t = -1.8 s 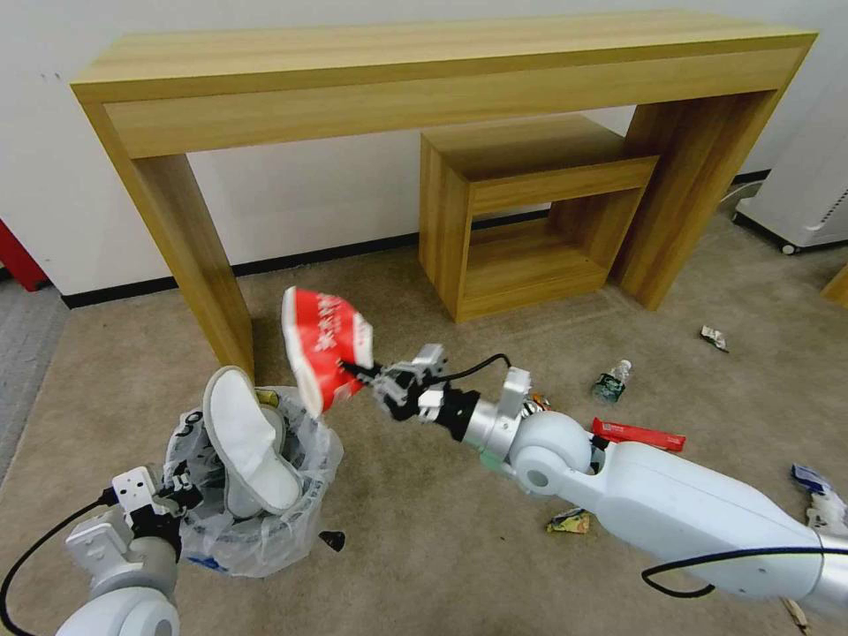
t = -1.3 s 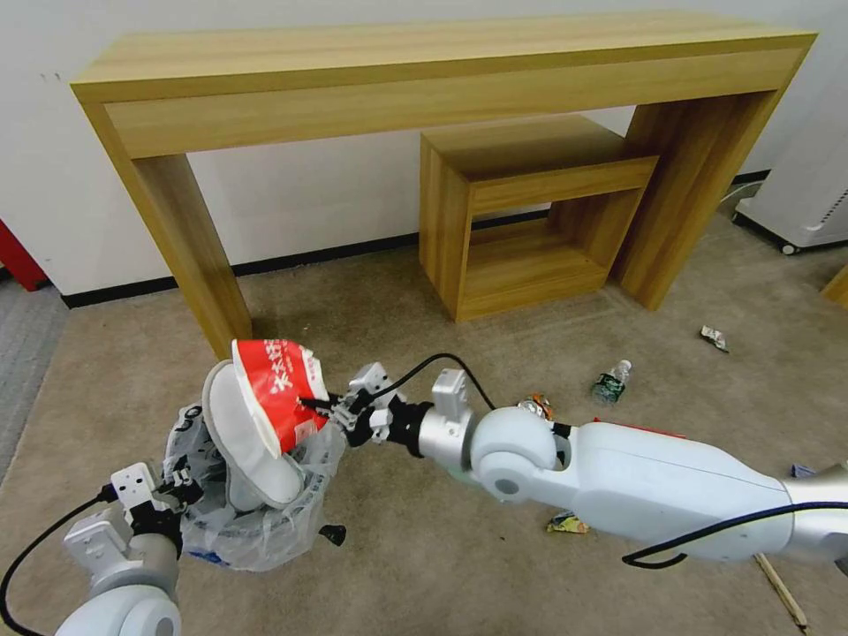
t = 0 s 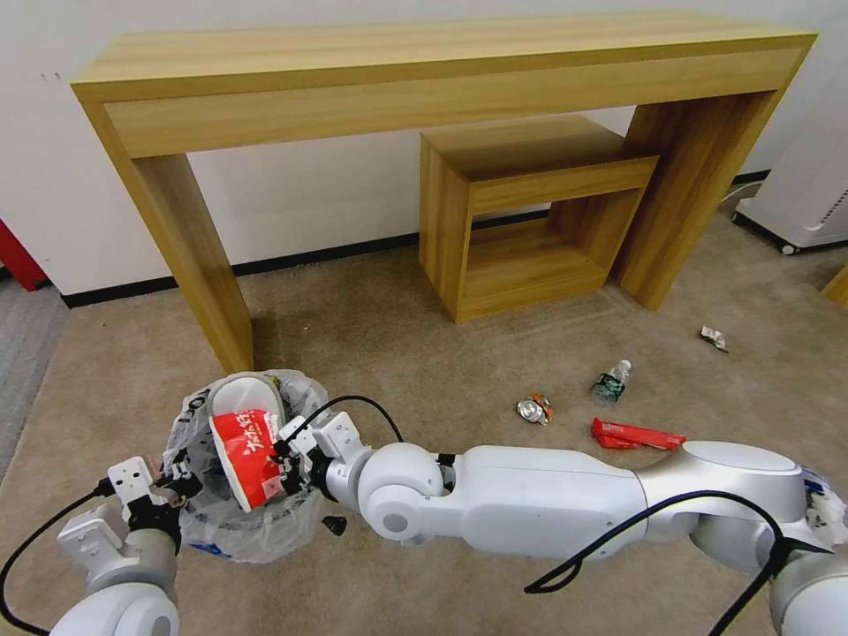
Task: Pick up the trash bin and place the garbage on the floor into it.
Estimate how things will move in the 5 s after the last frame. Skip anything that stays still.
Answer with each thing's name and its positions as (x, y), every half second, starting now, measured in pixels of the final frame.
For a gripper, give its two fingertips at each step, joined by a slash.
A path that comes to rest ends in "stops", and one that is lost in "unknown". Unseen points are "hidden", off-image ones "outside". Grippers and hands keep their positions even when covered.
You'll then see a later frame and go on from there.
red paper cup: (250, 457) (255, 462) (256, 465) (247, 467) (244, 472) (261, 469) (257, 473) stops
robot's right gripper: (279, 459)/(279, 459) (290, 461)/(290, 461) (292, 456)/(276, 468) (296, 425)/(249, 453) (312, 428)/(258, 466) (299, 423)/(244, 462) (295, 361)/(233, 388) (436, 243)/(381, 239) (622, 249)/(571, 231) (681, 309)/(626, 289) (684, 327)/(629, 306)

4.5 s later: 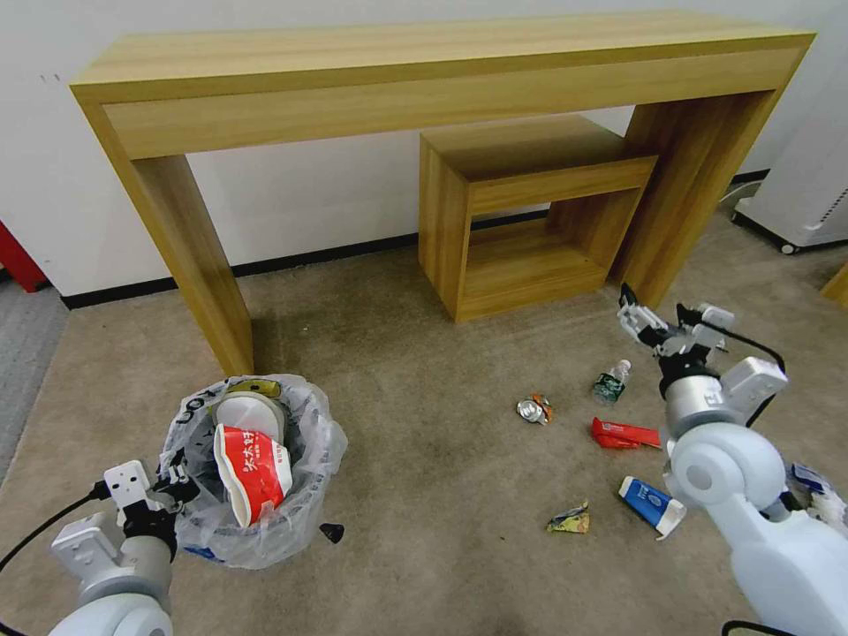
trash bin with plastic liner: (253, 472) (252, 469) (252, 472) (252, 472) (253, 472) (257, 485) (262, 499) stops
red paper cup: (252, 473) (252, 470) (252, 473) (252, 473) (252, 473) (255, 484) (260, 495) stops
yellow snack wrapper: (570, 521) (570, 521) (554, 511) (519, 499) (486, 489) (480, 488) (480, 488) (480, 488) (480, 502) (480, 508) (481, 510)
blue paper cup: (653, 506) (653, 506) (632, 494) (590, 473) (550, 454) (543, 452) (543, 452) (543, 452) (544, 465) (546, 470) (547, 472)
long red carton: (637, 436) (637, 436) (616, 427) (570, 410) (527, 397) (519, 395) (519, 395) (519, 395) (519, 404) stops
robot's left gripper: (181, 451)/(182, 450) (179, 448)/(180, 447) (180, 450)/(181, 449) (180, 450)/(181, 449) (179, 450)/(180, 449) (181, 461)/(182, 460) (191, 470)/(192, 470) stops
robot's right gripper: (681, 309)/(626, 289) (684, 327)/(629, 306) (686, 331)/(630, 310) (685, 333)/(628, 314) (687, 335)/(630, 316) (689, 336)/(630, 317) (682, 340)/(624, 323) (681, 343)/(622, 327) (680, 349)/(621, 333) (617, 435)/(568, 410) (555, 474)/(511, 449)

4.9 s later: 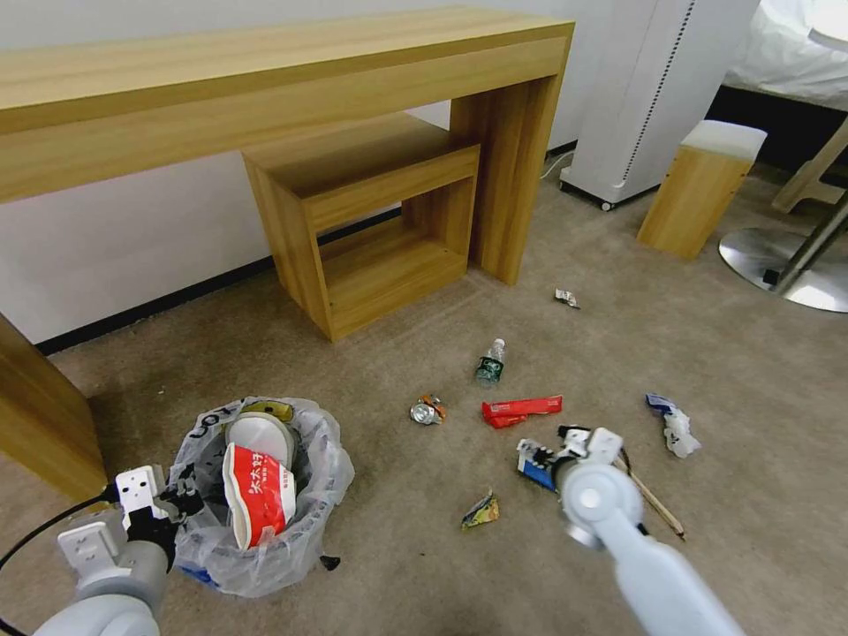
red paper cup: (258, 493) (260, 494) (260, 492) (260, 489) (260, 486) (263, 485) stops
yellow snack wrapper: (481, 510) (481, 510) (481, 510) (481, 510) (481, 510) (423, 463) (365, 416) (315, 384) (299, 417) (283, 450) (281, 456)
robot's right gripper: (570, 466)/(525, 441) (529, 495)/(487, 471) (512, 508)/(471, 488) (491, 508)/(470, 499) (480, 503)/(480, 503) (496, 388)/(495, 388) (398, 318)/(398, 318) (310, 397)/(310, 397) (275, 452)/(274, 452) (282, 452)/(281, 453) (289, 442)/(264, 459)

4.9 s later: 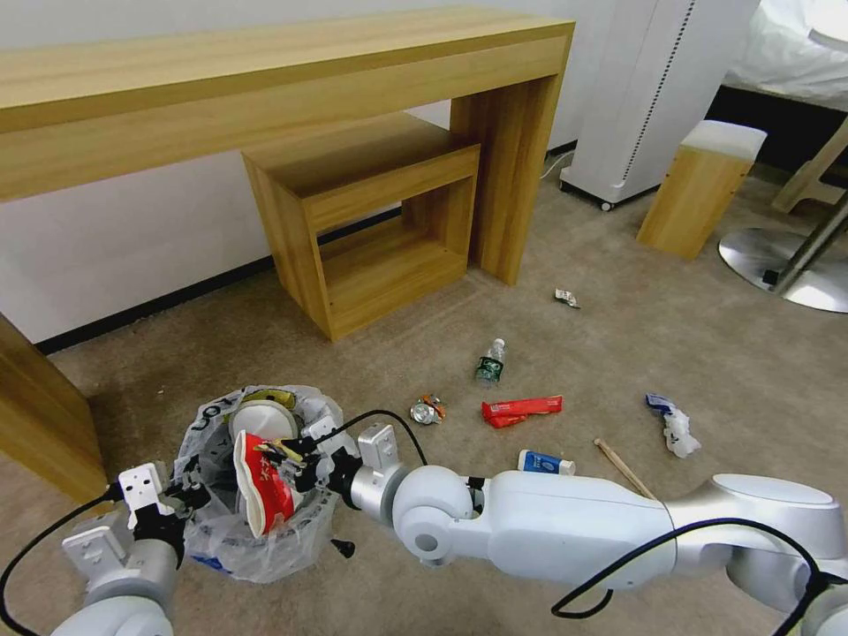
blue paper cup: (547, 472) (547, 472) (546, 471) (536, 468) (525, 465) (523, 467) (527, 486) (530, 507) (535, 526) stops
long red carton: (521, 411) (521, 411) (519, 410) (509, 408) (498, 405) (495, 407) (497, 422) (500, 437) (504, 453) stops
robot's right gripper: (285, 444)/(266, 456) (325, 364)/(277, 384) (534, 280)/(484, 274) (628, 320)/(574, 310) (633, 334)/(578, 323) (629, 341)/(574, 332) (627, 342)/(572, 334) (622, 351)/(568, 343) (584, 457)/(532, 451) (632, 493)/(580, 507) (582, 472)/(546, 504)

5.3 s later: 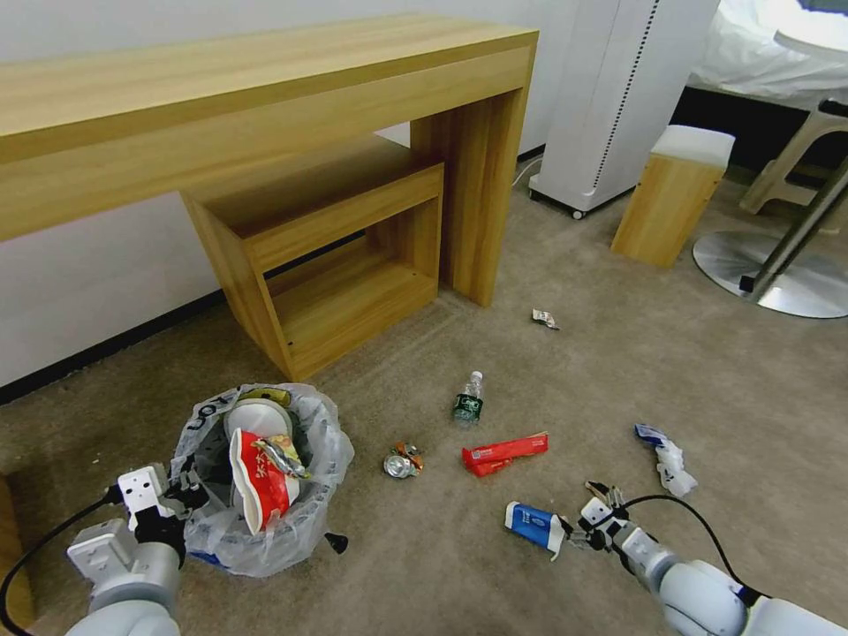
blue paper cup: (535, 526) (535, 528) (535, 529) (534, 525) (530, 511) (526, 498) (454, 431) (329, 396) (275, 435) (273, 450) (273, 458)
robot's right gripper: (590, 486)/(559, 520) (560, 497)/(536, 524) (554, 482)/(530, 507) (549, 504)/(527, 531) (551, 516)/(539, 530) (537, 500)/(535, 502) (454, 407)/(453, 409) (328, 392)/(328, 392) (285, 436)/(285, 436) (265, 453)/(265, 454) (286, 451)/(286, 451)

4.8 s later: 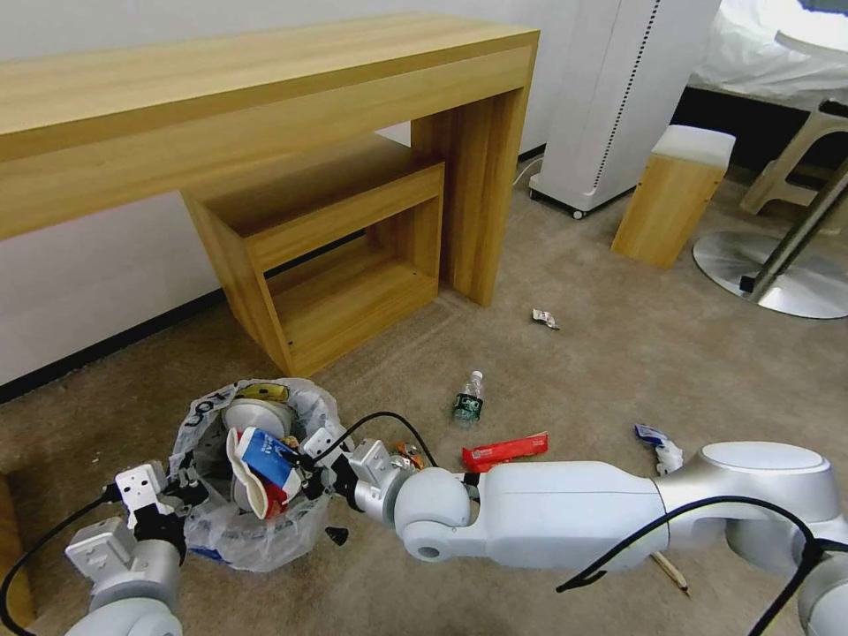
trash bin with plastic liner: (256, 474) (256, 476) (257, 478) (258, 481) (261, 483) (263, 484) (263, 488) (262, 490) (262, 490) (264, 489) (268, 485)
yellow snack wrapper: (292, 457) (294, 464) (294, 468) (294, 472) (295, 473) (296, 474) (296, 478) (295, 480) (296, 480) (298, 479) (301, 474)
blue paper cup: (272, 460) (274, 456) (274, 462) (273, 468) (274, 470) (275, 473) stops
robot's right gripper: (285, 454)/(285, 454) (292, 440)/(283, 448) (313, 408)/(276, 440) (390, 332)/(338, 349) (495, 374)/(447, 370) (541, 424)/(495, 410) (541, 448)/(501, 424) (518, 459)/(481, 433) (521, 454)/(487, 430) (514, 459)/(484, 441) (503, 459)/(491, 453)

